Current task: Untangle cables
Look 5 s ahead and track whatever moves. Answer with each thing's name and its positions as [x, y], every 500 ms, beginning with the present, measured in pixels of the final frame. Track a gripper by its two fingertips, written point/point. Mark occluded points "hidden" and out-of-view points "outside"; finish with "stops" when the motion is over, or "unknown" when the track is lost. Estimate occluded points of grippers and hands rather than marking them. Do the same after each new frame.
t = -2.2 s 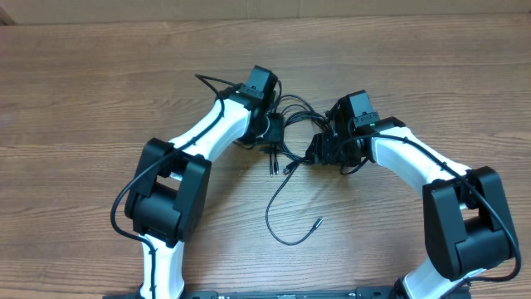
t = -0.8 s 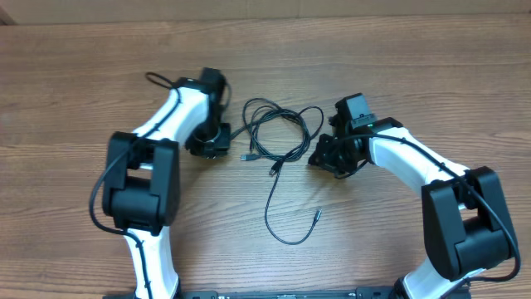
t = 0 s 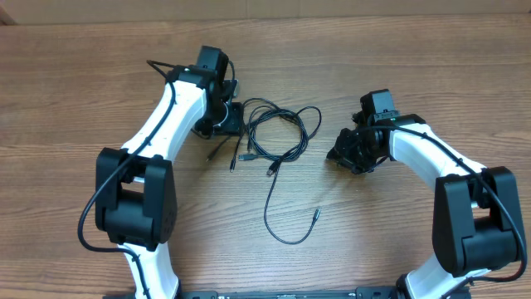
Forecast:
tangled black cables: [275, 149] [275, 149] [272, 148] [268, 147] [266, 147] [263, 146] [259, 138] [262, 130] [261, 131] [256, 125] [257, 110]
robot's left gripper: [226, 132]/[242, 132] [234, 147]/[251, 149] [206, 148]/[224, 151] [216, 144]/[232, 147] [245, 153]/[263, 158] [263, 165]/[266, 166] [257, 148]/[257, 148] [254, 133]/[260, 136] [255, 146]/[262, 150] [254, 140]/[254, 140] [259, 116]/[259, 116]
robot's right gripper: [330, 157]/[337, 161] [325, 157]/[332, 161] [319, 160]/[326, 163] [314, 162]/[321, 165] [317, 162]/[327, 166] [318, 162]/[328, 166] [318, 161]/[328, 165] [319, 162]/[328, 166] stops

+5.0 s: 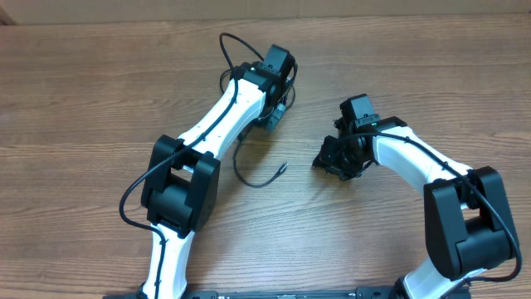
tangled black cables: [257, 109] [264, 127] [269, 149] [270, 149] [270, 149] [270, 149] [267, 145] [262, 141] [262, 141] [256, 137] [243, 135]
robot's left gripper: [259, 114]/[260, 115] [263, 136]/[263, 136] [243, 157]/[258, 163] [259, 114]/[276, 115] [281, 110]/[297, 107] [280, 107]/[297, 102] [290, 113]/[290, 113] [286, 116]/[291, 114] [291, 119]/[295, 118] [298, 120]/[298, 120] [269, 117]/[270, 117]
robot's right gripper: [316, 165]/[326, 169] [319, 166]/[327, 169] [325, 162]/[334, 166] [321, 144]/[331, 148] [316, 136]/[326, 140] [318, 132]/[331, 135] [318, 131]/[332, 134] [310, 132]/[327, 134] [312, 132]/[331, 134] [335, 131]/[349, 132] [363, 128]/[380, 131]

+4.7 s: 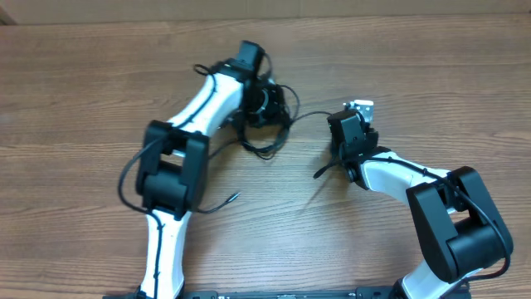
tangled black cables: [254, 135] [237, 135] [241, 144] [245, 149] [244, 150] [243, 150] [242, 150] [242, 150] [241, 150] [232, 146] [228, 146]
robot's left gripper: [286, 118]/[286, 118] [267, 124]/[267, 124] [257, 137]/[267, 138] [257, 145]/[270, 147] [261, 143]/[279, 143] [240, 160]/[265, 162] [226, 161]/[254, 165] [234, 165]/[266, 167] [217, 163]/[246, 169] [184, 150]/[219, 160] [172, 122]/[211, 129]
robot's right gripper: [351, 131]/[365, 133] [342, 136]/[359, 138] [315, 153]/[329, 156] [317, 165]/[327, 170] [287, 175]/[296, 179] [271, 183]/[284, 186] [274, 183]/[288, 186] [279, 182]/[293, 186] [283, 182]/[297, 187] stops

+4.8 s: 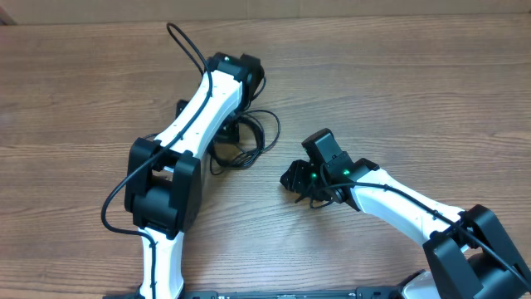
robot's left gripper: [175, 131]/[213, 139] [200, 131]/[230, 134] [219, 153]/[254, 160] [220, 174]/[236, 177] [193, 170]/[212, 168] [198, 213]/[210, 203] [202, 217]/[209, 208] [204, 221]/[210, 212] [200, 214]/[201, 212] [190, 163]/[190, 163] [166, 144]/[167, 144]

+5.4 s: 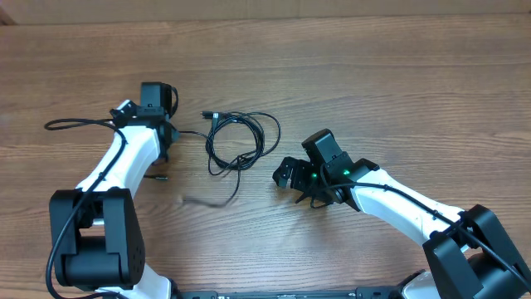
robot's left gripper: [146, 147]/[154, 139] [172, 120]/[188, 112] [226, 126]/[247, 125] [242, 135]/[265, 138] [249, 141]/[269, 144] [260, 139]/[274, 142] [253, 139]/[267, 141] [252, 144]/[265, 146] [259, 145]/[259, 145] [261, 132]/[261, 132] [261, 125]/[261, 125]
robot's right gripper: [277, 177]/[309, 189] [277, 177]/[309, 188] [277, 177]/[309, 188] [277, 177]/[309, 188] [277, 177]/[309, 188] [276, 176]/[308, 188] [276, 176]/[308, 188] [276, 175]/[308, 187] [276, 175]/[308, 187] [274, 179]/[300, 187] [277, 145]/[290, 156]

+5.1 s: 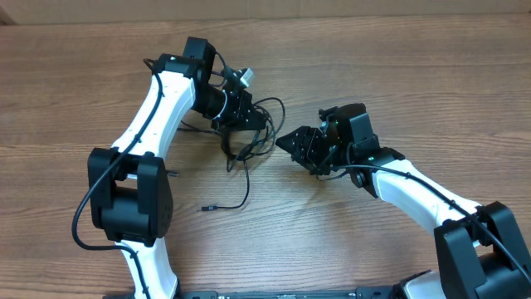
tangled black cables: [236, 140] [239, 142] [243, 144] [253, 149] [262, 153] [271, 158] [278, 161] [281, 164] [278, 168] stops
robot's left gripper: [265, 126]/[265, 126] [272, 131]/[272, 131] [268, 134]/[268, 134] [274, 140]/[274, 140] [285, 143]/[285, 143] [268, 139]/[268, 139] [231, 129]/[231, 129] [208, 149]/[208, 149] [190, 163]/[209, 158] [201, 148]/[222, 142] [234, 130]/[248, 128]
robot's right gripper: [280, 143]/[293, 154] [292, 135]/[304, 148] [289, 148]/[297, 156] [287, 142]/[295, 150] [296, 153]/[299, 155] [334, 163]/[334, 163] [368, 174]/[368, 174] [355, 175]/[355, 175] [341, 180]/[346, 184] [339, 158]/[349, 164] [318, 164]/[322, 166]

